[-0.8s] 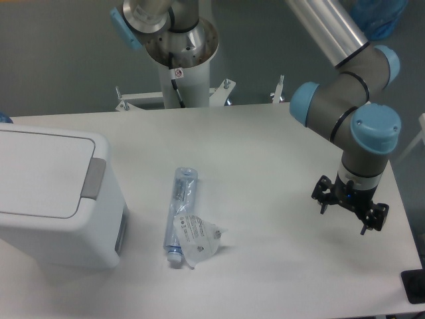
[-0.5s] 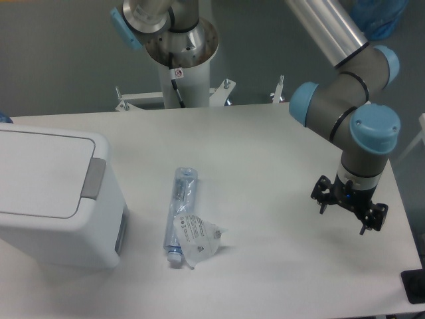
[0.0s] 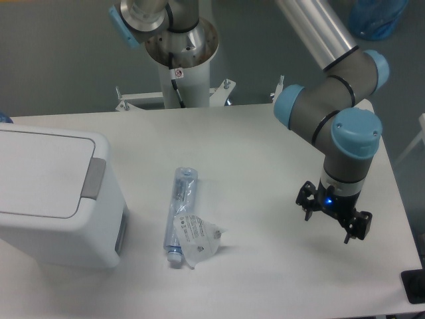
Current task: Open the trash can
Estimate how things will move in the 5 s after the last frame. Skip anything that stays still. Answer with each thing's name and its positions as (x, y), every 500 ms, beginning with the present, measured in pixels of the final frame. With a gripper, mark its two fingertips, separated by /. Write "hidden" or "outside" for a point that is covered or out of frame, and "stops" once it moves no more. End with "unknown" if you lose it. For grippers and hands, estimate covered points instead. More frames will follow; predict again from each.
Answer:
gripper: (347, 241)/(310, 220) (330, 248)/(288, 232) (296, 257)/(251, 242) (258, 251)/(212, 235) (240, 246)/(191, 229) (215, 250)/(163, 231) (158, 214)/(106, 192) (144, 204)/(96, 182) (139, 204)/(93, 183) stops

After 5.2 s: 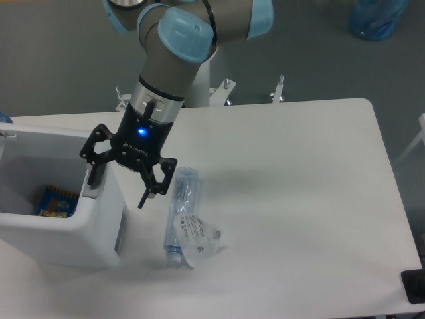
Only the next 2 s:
gripper: (139, 205)/(94, 184) (138, 203)/(92, 182) (178, 214)/(127, 196) (240, 243)/(191, 225) (291, 240)/(247, 226)

